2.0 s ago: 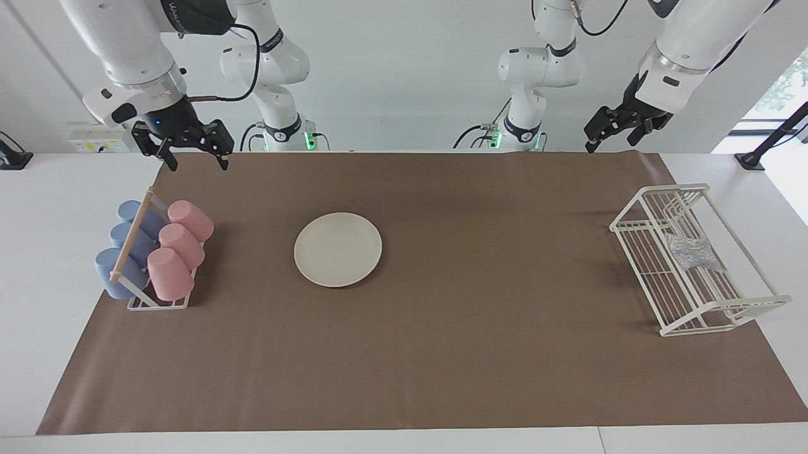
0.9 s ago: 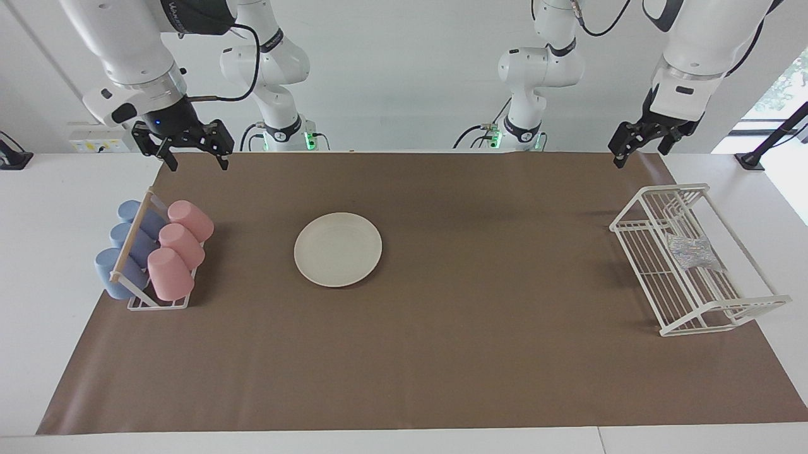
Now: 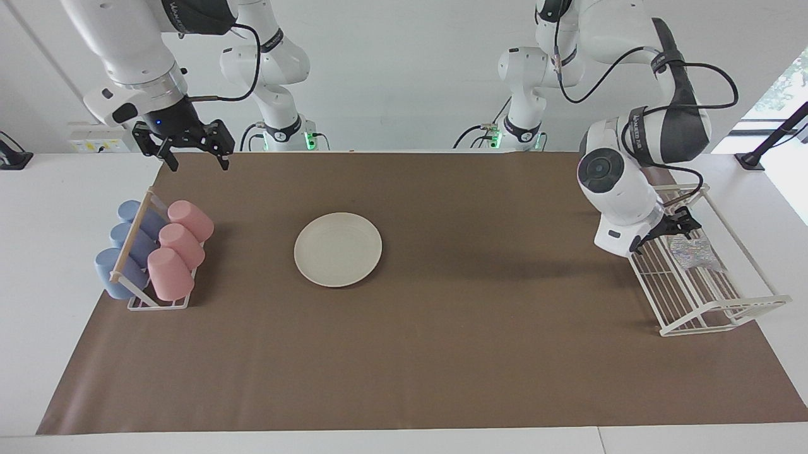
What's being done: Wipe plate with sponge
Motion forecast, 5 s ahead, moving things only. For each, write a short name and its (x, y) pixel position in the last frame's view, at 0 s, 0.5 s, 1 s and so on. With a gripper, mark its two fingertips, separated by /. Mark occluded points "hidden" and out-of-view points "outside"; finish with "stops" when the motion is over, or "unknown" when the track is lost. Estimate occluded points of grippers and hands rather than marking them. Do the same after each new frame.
silver mesh sponge: (694, 253) (694, 253) (695, 253) (697, 253) (673, 252) (627, 243) (569, 217) (521, 192) (491, 187) (477, 185) (472, 183)
robot's left gripper: (642, 249)/(687, 234) (652, 259)/(693, 243) (667, 256)/(694, 245) (680, 252)/(682, 251) (677, 253)/(679, 252) (614, 238)/(616, 237) (580, 208)/(580, 209) (536, 182)/(536, 183) (506, 180)/(506, 181) (489, 174)/(489, 175) (489, 175)/(490, 176)
robot's right gripper: (177, 168)/(225, 167) (184, 169)/(230, 167) (209, 163)/(248, 170) (255, 157)/(285, 171) (317, 154)/(336, 175) (379, 177)/(391, 205) (424, 173)/(437, 200) (438, 172)/(454, 199) (440, 164)/(461, 189) (445, 164)/(466, 189) (447, 170)/(468, 195)

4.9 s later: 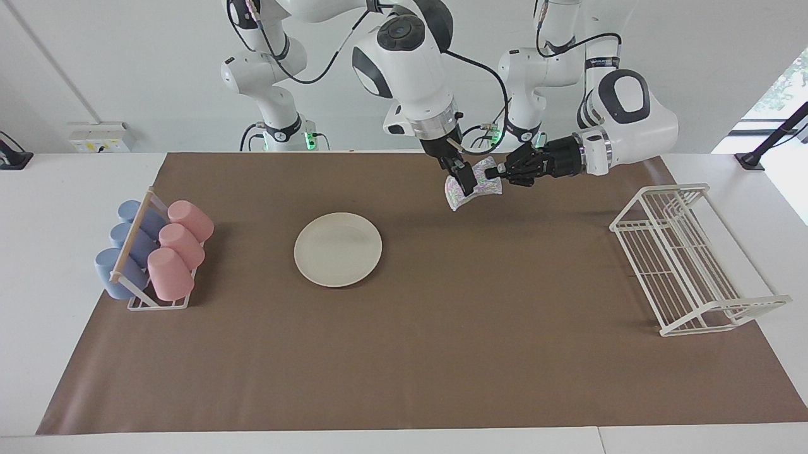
silver mesh sponge: (472, 183) (474, 184) (475, 185) (474, 185) (471, 186) (452, 192) (405, 210) (359, 227) (350, 238) (326, 246) (324, 245)
robot's left gripper: (489, 175)/(489, 176) (490, 175)/(490, 176) (490, 175)/(490, 176) (490, 175)/(490, 176) (488, 173)/(488, 175) (494, 162)/(494, 177) (508, 163)/(517, 181) (544, 173)/(569, 182) (585, 166)/(624, 164) (585, 139)/(625, 136) (587, 164)/(627, 161)
robot's right gripper: (448, 169)/(468, 194) (454, 172)/(474, 196) (454, 177)/(473, 202) (459, 180)/(471, 196) (465, 188)/(468, 192) (445, 198)/(448, 201) (372, 234)/(374, 238) (353, 230)/(354, 234) (344, 241)/(346, 244) (322, 250)/(324, 253) (319, 249)/(320, 252)

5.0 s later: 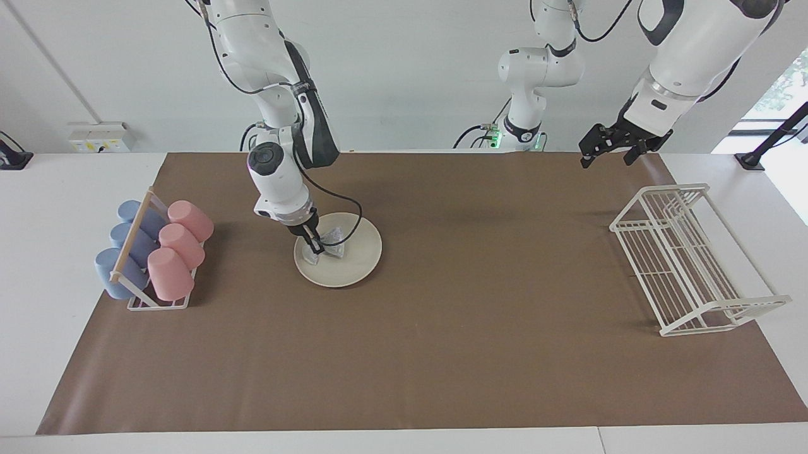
silver mesh sponge: (323, 245) (342, 241) (336, 243) (321, 244) (315, 245) (344, 245) (363, 244) (363, 234) (382, 205) (405, 179) (412, 173)
robot's left gripper: (587, 164)/(626, 161) (594, 156)/(635, 153) (594, 156)/(635, 153) (596, 156)/(637, 153) (597, 156)/(637, 153) (601, 156)/(641, 152) (601, 156)/(641, 152) (601, 156)/(641, 152) (605, 156)/(645, 152) (603, 156)/(644, 151) (574, 157)/(600, 160)
robot's right gripper: (318, 249)/(320, 252) (343, 245)/(345, 248) (329, 249)/(331, 251) (312, 250)/(314, 253) (306, 250)/(308, 253) (339, 250)/(340, 253) (359, 249)/(361, 252) (359, 240)/(360, 242) (370, 211)/(372, 214) (404, 177)/(406, 180) (405, 175)/(407, 179)

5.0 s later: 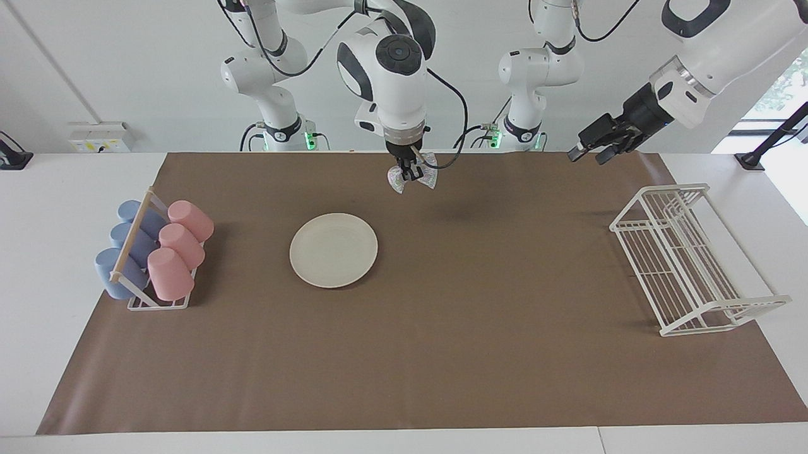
silver mesh sponge: (412, 173) (412, 173) (412, 173) (412, 174) (412, 174) (412, 175) (422, 180) (464, 192) (533, 199) (604, 212) (674, 217)
robot's left gripper: (575, 157)/(601, 159) (513, 158)/(521, 169) (456, 156)/(462, 172) (422, 155)/(430, 171) (422, 164)/(424, 168) (422, 165)/(423, 167) (431, 170)/(431, 171) (474, 183)/(475, 184) (540, 189)/(542, 189) (606, 198)/(609, 197) (668, 201)/(671, 200)
robot's right gripper: (405, 175)/(407, 179) (405, 175)/(407, 179) (405, 175)/(407, 179) (405, 175)/(407, 179) (405, 176)/(407, 179) (404, 174)/(407, 181) (369, 163)/(390, 189) (267, 174)/(303, 188) (224, 171)/(265, 180) (212, 172)/(252, 182) (181, 175)/(225, 177)

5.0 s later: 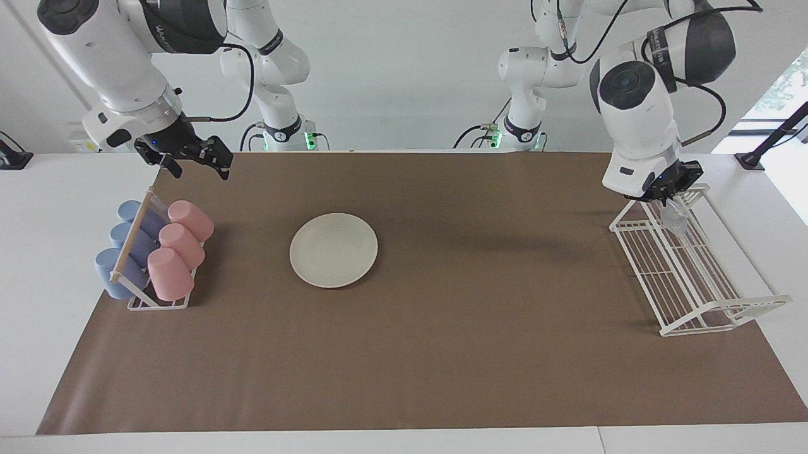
silver mesh sponge: (673, 217) (707, 244) (708, 250) (699, 252) (692, 255) stops
robot's left gripper: (667, 201)/(670, 200) (698, 233)/(701, 232) (698, 238)/(701, 237) (685, 242)/(688, 241) (670, 251)/(697, 240) (654, 258)/(695, 240) (625, 262)/(663, 243) (618, 218)/(654, 202) (597, 167)/(635, 160) stops

